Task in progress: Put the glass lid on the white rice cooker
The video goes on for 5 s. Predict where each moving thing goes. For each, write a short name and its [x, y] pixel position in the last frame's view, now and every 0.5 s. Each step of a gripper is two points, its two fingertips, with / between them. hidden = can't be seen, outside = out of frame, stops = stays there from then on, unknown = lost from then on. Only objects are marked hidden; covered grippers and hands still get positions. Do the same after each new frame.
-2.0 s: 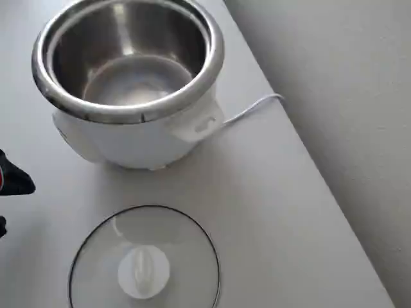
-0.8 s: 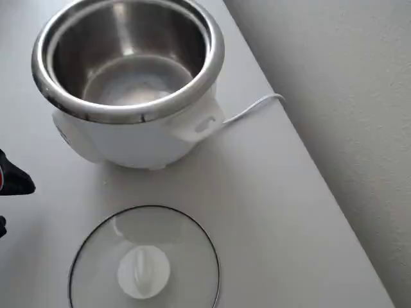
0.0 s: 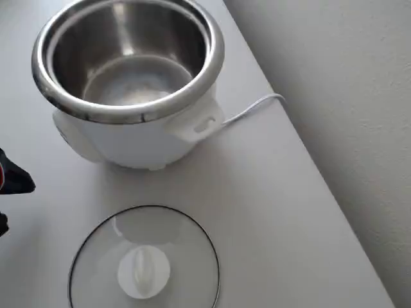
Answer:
glass lid with white handle: [145, 279] [145, 279] [145, 279] [145, 279] [140, 277] [130, 266] [111, 222] [91, 177] [80, 124] [73, 65] [76, 32]
black robot gripper: [35, 185]/[31, 191] [58, 198]/[53, 205] [93, 218]/[84, 226] [136, 243]/[121, 252] [148, 258]/[133, 264] [137, 252]/[123, 254] [114, 186]/[99, 189] [91, 120]/[74, 125] outside outside outside

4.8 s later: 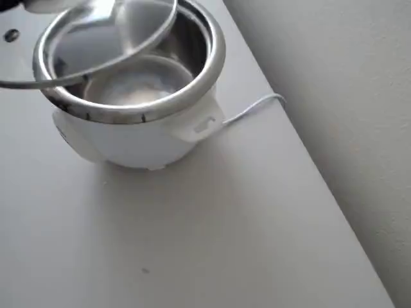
glass lid with white handle: [69, 30] [87, 35] [104, 39] [121, 44] [120, 41] [120, 39] [118, 38] [124, 42] [133, 47] [140, 50] [137, 49]
black robot gripper: outside outside outside [139, 1]/[121, 12] [136, 1]/[118, 8] [132, 0]/[116, 5] [130, 0]/[114, 3] [138, 1]/[121, 8] [147, 3]/[129, 13] [155, 5]/[135, 17] [150, 6]/[132, 17]

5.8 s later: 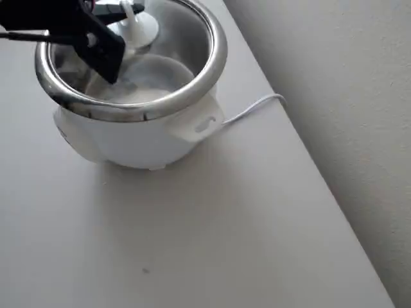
black robot gripper: [144, 8]/[127, 15] [101, 62]/[89, 69] [59, 117]/[51, 123] [26, 166]/[23, 171] [33, 193]/[30, 198] stops

